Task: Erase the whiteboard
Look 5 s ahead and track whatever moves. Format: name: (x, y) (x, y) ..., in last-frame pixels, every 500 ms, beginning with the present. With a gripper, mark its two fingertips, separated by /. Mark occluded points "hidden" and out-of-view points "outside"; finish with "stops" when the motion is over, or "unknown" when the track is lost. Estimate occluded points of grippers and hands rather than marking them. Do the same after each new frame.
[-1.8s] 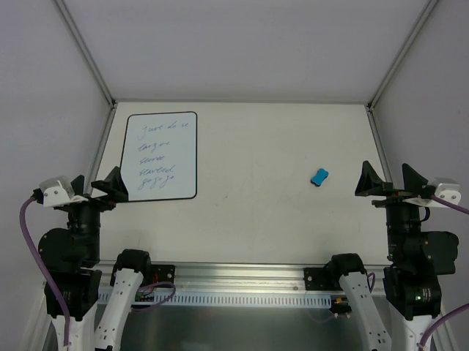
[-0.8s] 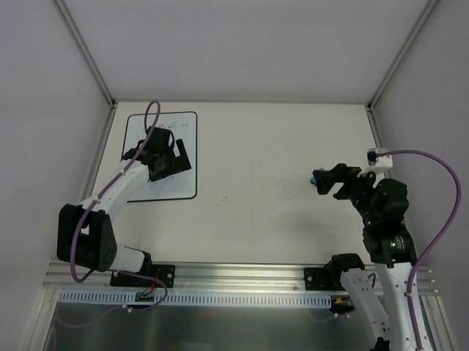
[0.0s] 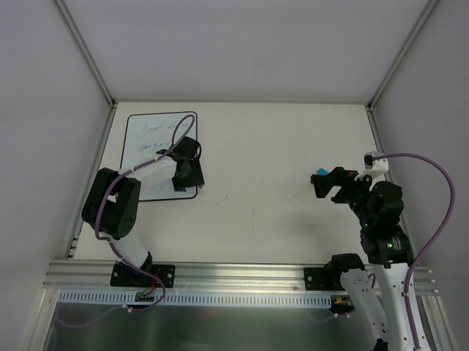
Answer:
black-framed whiteboard: (160, 156) (173, 164) (201, 182) (214, 192) stops
blue eraser: (320, 177) (320, 177) (320, 177) (320, 177) (320, 177) (320, 177) (320, 177) (320, 177) (312, 175) (291, 173) (285, 173)
robot's left gripper: (186, 189)/(200, 186) (208, 190)/(211, 189) (261, 202)/(262, 203) (261, 207)/(281, 211) (193, 165)/(218, 158) (161, 166)/(183, 155) (158, 171)/(181, 161) (158, 173)/(180, 163) (159, 177)/(181, 167) (165, 181)/(178, 174) (167, 181)/(177, 176)
robot's right gripper: (313, 175)/(335, 176) (313, 175)/(335, 176) (315, 178)/(337, 179) (316, 176)/(339, 179) (321, 174)/(342, 185) (318, 165)/(332, 174) (318, 173)/(328, 180) (316, 172)/(323, 178) (313, 173)/(318, 175) (287, 169)/(292, 170) (281, 169)/(287, 170)

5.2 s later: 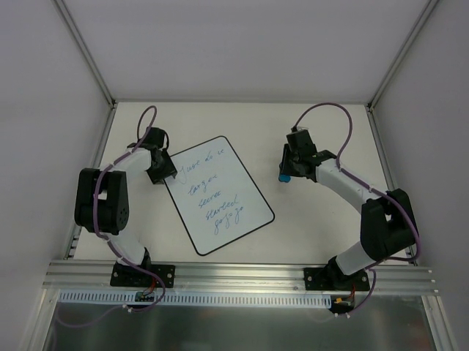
black-framed whiteboard: (215, 194) (215, 194) (218, 193) (245, 195) (248, 196) (249, 196) (251, 197) (257, 197) stops
blue eraser: (284, 173) (284, 175) (283, 176) (283, 176) (270, 164) (262, 160) (261, 159) (259, 156) (252, 159) (230, 169) (267, 154)
robot's left gripper: (163, 182)/(173, 177) (161, 181)/(170, 176) (167, 182)/(169, 180) (194, 185)/(195, 185) (193, 184)/(201, 182) (184, 166)/(192, 164) (190, 165)/(193, 165) (193, 172)/(195, 171) stops
robot's right gripper: (282, 170)/(287, 171) (281, 172)/(286, 172) (281, 173)/(286, 174) (280, 174)/(285, 174) (265, 160)/(270, 158) (258, 159)/(263, 157) (258, 159)/(263, 158) (257, 154)/(262, 152) (249, 159)/(254, 157) (228, 169)/(232, 167) (265, 153)/(269, 153)

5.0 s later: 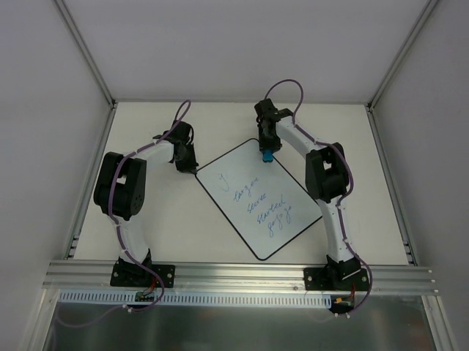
blue eraser: (267, 154) (250, 154) (218, 175) (248, 184) (237, 185) (221, 188) (270, 180) (242, 193) (241, 197) (275, 192) (240, 205)
robot's right gripper: (265, 153)/(269, 153) (248, 155)/(252, 154) (217, 175)/(221, 173) (246, 184)/(250, 182) (234, 185)/(239, 184) (219, 187)/(224, 186) (267, 179)/(272, 179) (243, 191)/(247, 190) (240, 196)/(245, 195) (272, 191)/(277, 191) (238, 204)/(242, 203)

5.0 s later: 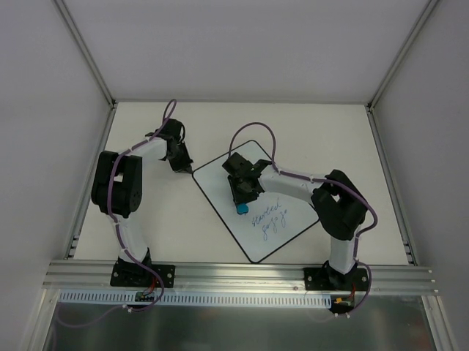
black-framed whiteboard: (255, 200) (254, 200) (254, 200) (253, 198) (249, 188) (245, 180) stops
blue eraser: (240, 205) (242, 203) (272, 186) (282, 184) (280, 187) (277, 189) (268, 187) (266, 189) (256, 186) (231, 186) (255, 186)
robot's left gripper: (191, 172)/(192, 171) (183, 179)/(198, 172) (200, 194)/(211, 189) (204, 199)/(209, 197) (207, 186)/(208, 185) (198, 168)/(202, 166) (201, 185)/(207, 183) (203, 188)/(207, 186) stops
robot's right gripper: (238, 204)/(242, 203) (239, 201)/(244, 200) (270, 181)/(275, 181) (279, 181)/(284, 181) (279, 182)/(284, 182) (274, 189)/(279, 189) (265, 185)/(270, 185) (263, 188)/(268, 187) (254, 185)/(258, 184) (223, 186)/(228, 185) (262, 184)/(267, 184)

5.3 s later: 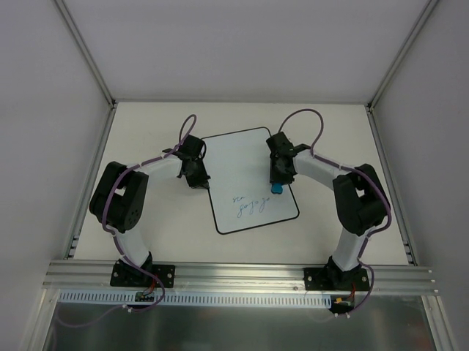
blue eraser: (277, 185) (226, 203) (271, 195) (239, 206) (266, 206) (266, 204) (267, 200) (282, 201) (307, 194) (325, 186) (329, 183)
robot's right gripper: (273, 184)/(278, 184) (223, 202)/(227, 200) (268, 193)/(272, 193) (242, 203)/(246, 203) (251, 205)/(256, 205) (272, 202)/(277, 203) (229, 204)/(234, 203) (286, 198)/(290, 200) (302, 203)/(306, 205) (329, 176)/(334, 178) (328, 180)/(332, 183)

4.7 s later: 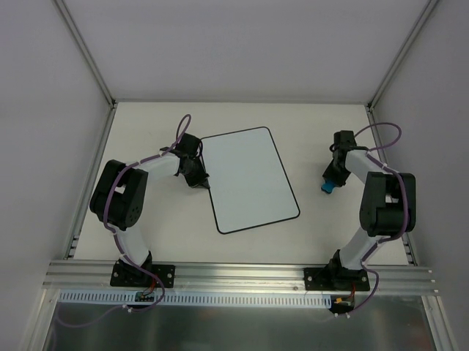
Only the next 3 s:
robot's left gripper: (207, 186)/(208, 186) (199, 184)/(209, 180) (170, 152)/(196, 145) (103, 126)/(139, 122) (77, 141)/(116, 137) (76, 145)/(115, 140) unknown
robot's right gripper: (328, 181)/(332, 184) (325, 179)/(336, 187) (347, 144)/(372, 156) (387, 134)/(424, 143) (386, 148)/(426, 153) (384, 152)/(424, 156) unknown

